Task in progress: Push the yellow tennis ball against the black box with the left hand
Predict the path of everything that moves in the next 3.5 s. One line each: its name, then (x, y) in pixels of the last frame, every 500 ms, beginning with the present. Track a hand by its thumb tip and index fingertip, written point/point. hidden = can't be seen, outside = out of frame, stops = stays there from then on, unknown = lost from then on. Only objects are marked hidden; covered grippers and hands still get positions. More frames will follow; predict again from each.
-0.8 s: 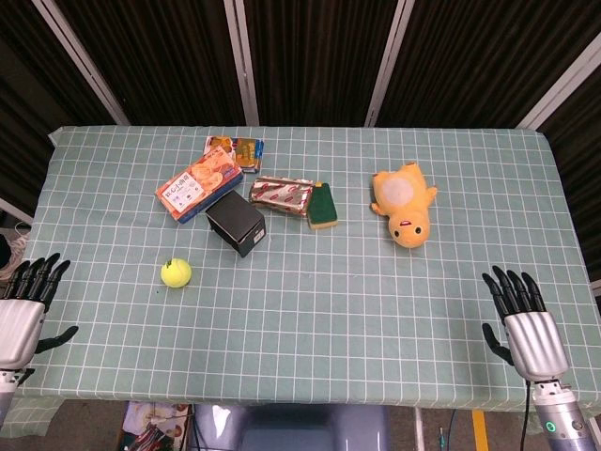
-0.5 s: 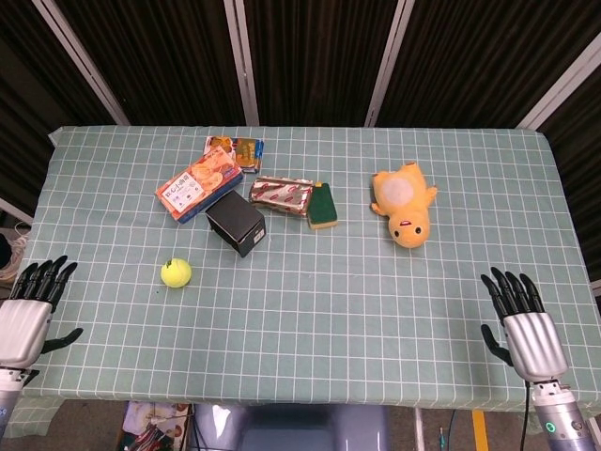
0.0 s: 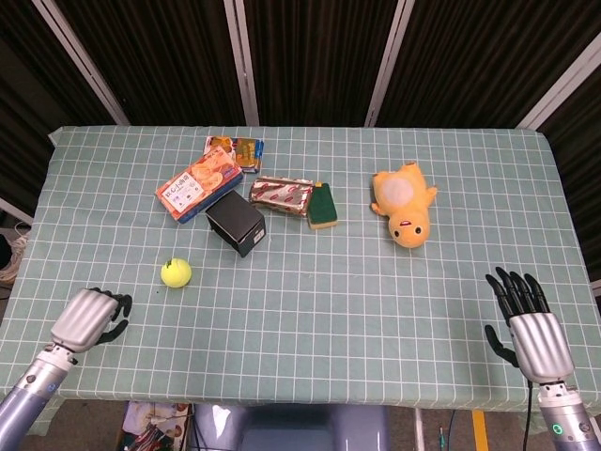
yellow tennis ball: (176, 273) (176, 273) (183, 265) (191, 256) (204, 245) (219, 235) (230, 229) (232, 227)
left robot hand: (126, 322)/(126, 314) (163, 298)/(155, 303) (171, 287)/(164, 290) (180, 276)/(174, 277) (193, 265)/(190, 262) (202, 261)/(210, 250) (200, 265)/(217, 244) (198, 264)/(221, 237)
right robot hand: (488, 327)/(487, 276) (499, 324)/(501, 272) (505, 321)/(509, 269) (511, 317)/(518, 265) (514, 313)/(522, 261) (513, 312)/(520, 260) (510, 314)/(517, 261) (508, 315)/(514, 262)

